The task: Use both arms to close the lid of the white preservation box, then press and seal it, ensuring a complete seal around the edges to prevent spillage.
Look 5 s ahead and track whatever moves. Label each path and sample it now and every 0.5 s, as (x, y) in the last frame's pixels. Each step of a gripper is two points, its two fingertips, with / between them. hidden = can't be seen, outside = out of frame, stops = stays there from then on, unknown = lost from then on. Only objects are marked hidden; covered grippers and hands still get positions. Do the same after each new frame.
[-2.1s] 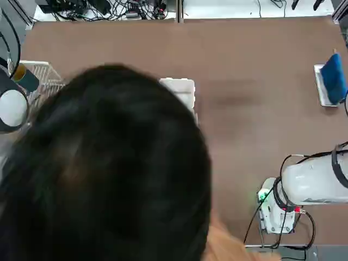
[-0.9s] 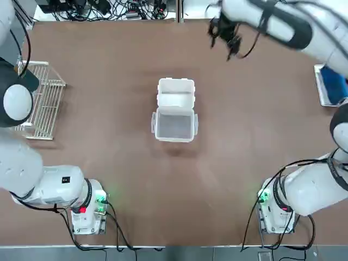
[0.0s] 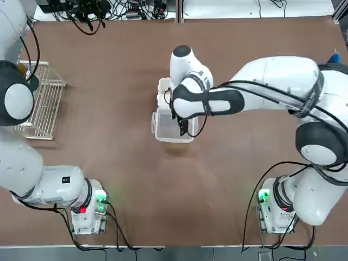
translucent white box lid: (175, 125) (175, 125) (175, 125) (175, 125) (175, 123) (175, 119) (175, 110) (176, 98) (176, 92) stops
left gripper: (92, 30)/(104, 27) (99, 32)/(108, 29) (103, 35)/(110, 32) (104, 35)/(109, 33) (106, 36)/(108, 35) (107, 38)/(110, 36) (110, 39)/(112, 38) (115, 44)/(117, 43) (115, 46)/(117, 45) (117, 49)/(119, 48) (124, 57)/(126, 56)
right gripper: (173, 119)/(182, 136) (171, 136)/(177, 150) (172, 139)/(175, 145) (174, 139)/(176, 142) (174, 134)/(175, 137) (174, 126)/(175, 127) (174, 110)/(176, 111) (175, 89)/(177, 90) (180, 74)/(183, 74) (184, 68)/(187, 68) (178, 73)/(180, 73)

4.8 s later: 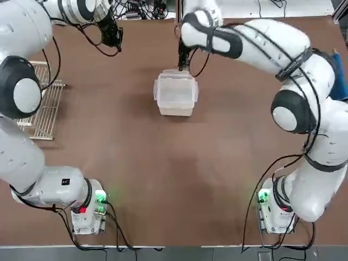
left gripper: (119, 52)/(121, 51) (131, 64)/(133, 63) (144, 76)/(146, 76) (148, 85)/(151, 84) (153, 91)/(155, 90) stops
right gripper: (179, 71)/(182, 71) (175, 76)/(177, 77) (171, 82)/(173, 82) stops

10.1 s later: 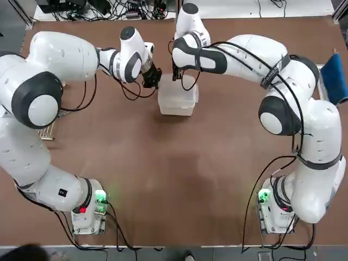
left gripper: (156, 90)/(158, 89) (156, 90)/(158, 89) (156, 90)/(158, 89) (156, 90)/(158, 89) (156, 90)/(158, 89) (158, 83)/(160, 82) (157, 74)/(159, 73) (160, 69)/(162, 68) (163, 70)/(165, 69) (182, 74)/(184, 73) (188, 80)/(190, 79)
right gripper: (173, 81)/(175, 81) (173, 81)/(175, 81) (173, 81)/(175, 81) (173, 81)/(175, 81) (173, 81)/(175, 81) (173, 81)/(175, 81) (173, 81)/(175, 81) (179, 77)/(181, 77) (195, 68)/(197, 68) (207, 85)/(209, 85) (203, 91)/(206, 92)

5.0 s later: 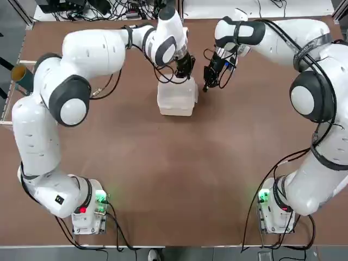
right gripper: (203, 91)/(206, 92) (199, 94)/(201, 95) (197, 97)/(199, 98) (196, 98)/(198, 99) (196, 98)/(198, 99) (196, 98)/(198, 99) (196, 98)/(198, 99) (196, 98)/(198, 99) (196, 97)/(198, 98) stops

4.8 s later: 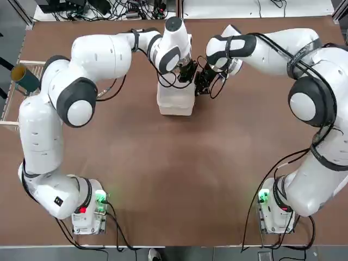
left gripper: (190, 83)/(192, 82) (189, 82)/(191, 81) (184, 76)/(186, 75) (171, 69)/(173, 68) (161, 75)/(163, 74) (162, 86)/(164, 85) stops
right gripper: (195, 95)/(197, 96) (195, 95)/(197, 96) (197, 90)/(199, 91) (203, 70)/(205, 71) (202, 48)/(205, 50) (195, 43)/(198, 46) (184, 57)/(185, 63) (181, 65)/(182, 69) (177, 74)/(179, 76) stops

